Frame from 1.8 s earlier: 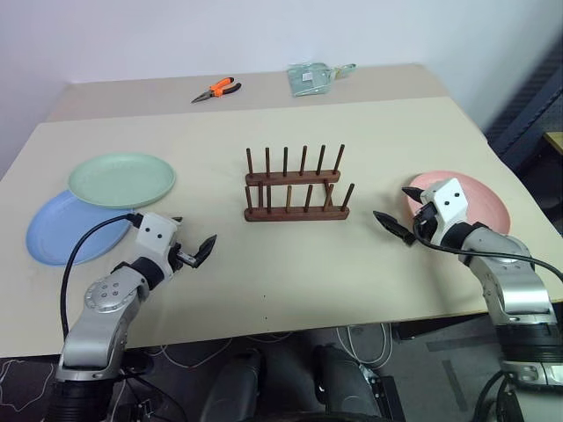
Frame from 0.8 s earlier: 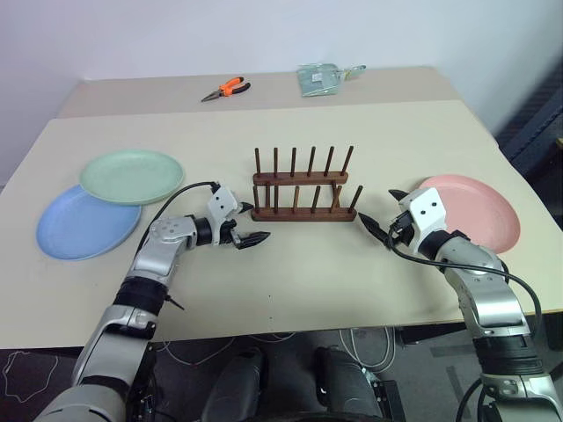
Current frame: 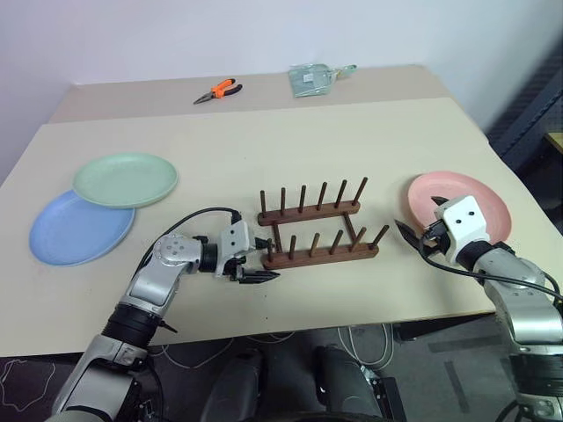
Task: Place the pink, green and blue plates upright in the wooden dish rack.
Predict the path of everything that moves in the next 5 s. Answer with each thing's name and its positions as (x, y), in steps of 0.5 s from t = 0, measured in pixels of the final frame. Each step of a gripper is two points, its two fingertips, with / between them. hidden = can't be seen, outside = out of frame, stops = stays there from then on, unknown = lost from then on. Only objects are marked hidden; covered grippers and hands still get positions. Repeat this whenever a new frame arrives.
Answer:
wooden dish rack: (319, 229) (318, 214) (317, 199) (318, 190) stops
pink plate: (459, 209) (459, 211) (458, 213) (459, 214) (464, 207) (436, 148) (378, 102) (371, 136) (378, 154) stops
green plate: (125, 180) (127, 181) (129, 182) (131, 182) (131, 181) (130, 181) (131, 179) (128, 179) (127, 180) (126, 179) (144, 150)
left gripper: (274, 244)/(281, 274) (274, 236)/(280, 256) (274, 228)/(279, 237) (275, 225)/(279, 228) (278, 231)/(283, 234) (277, 232)/(281, 235) (273, 228)/(277, 232) (263, 224)/(276, 233) (213, 205)/(239, 217) (132, 195)/(137, 194) (112, 170)/(109, 164)
right gripper: (394, 220)/(430, 197) (381, 220)/(405, 205) (367, 221)/(379, 214) (382, 224)/(387, 220) (430, 224)/(435, 217) (412, 158)/(419, 154) (374, 96)/(382, 96) (380, 104)/(395, 103) (387, 94)/(416, 77) (300, 154)/(325, 115) (269, 179)/(294, 131)

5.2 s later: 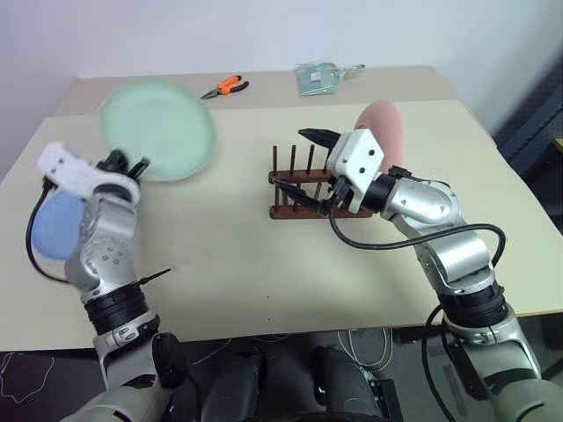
pink plate: (377, 154) (365, 152) (363, 152) (364, 152) (365, 152) (364, 151) (365, 152) (369, 153) (367, 153) stops
green plate: (157, 131) (269, 88) (268, 92) (298, 90) (319, 120) (322, 145) (322, 154) (325, 155) (324, 155) stops
blue plate: (84, 218) (75, 225) (72, 226) (74, 225) (75, 224) (74, 225) (75, 224) (78, 221) (99, 207) (220, 93) (230, 94)
left gripper: (121, 156)/(117, 149) (212, 95)/(217, 91) (134, 67)/(162, 51) (126, 123)/(163, 123) (239, 198)/(265, 218) (257, 209)/(281, 232) (192, 222)/(211, 235) (31, 252)/(37, 244) (53, 234)/(56, 229) (158, 90)/(165, 86) (164, 88)/(184, 83)
right gripper: (272, 179)/(297, 131) (274, 171)/(270, 142) (272, 159)/(270, 146) (293, 140)/(296, 136) (310, 143)/(319, 141) (315, 151)/(329, 144) (289, 162)/(314, 127) (225, 209)/(234, 156) (230, 220)/(238, 166) (233, 188)/(238, 135) (230, 155)/(229, 149)

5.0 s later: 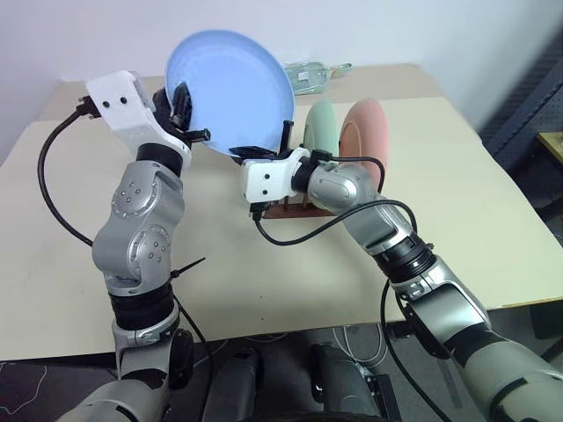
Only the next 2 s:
blue plate: (230, 94) (240, 60) (261, 102) (270, 125) (274, 150)
left gripper: (164, 88)/(184, 83) (37, 105)/(56, 68) (192, 203)/(217, 214) (216, 205)/(241, 218) (230, 209)/(254, 225)
right gripper: (230, 155)/(229, 149) (230, 126)/(235, 120) (255, 112)/(263, 111) (261, 126)/(269, 125) (245, 126)/(276, 112)

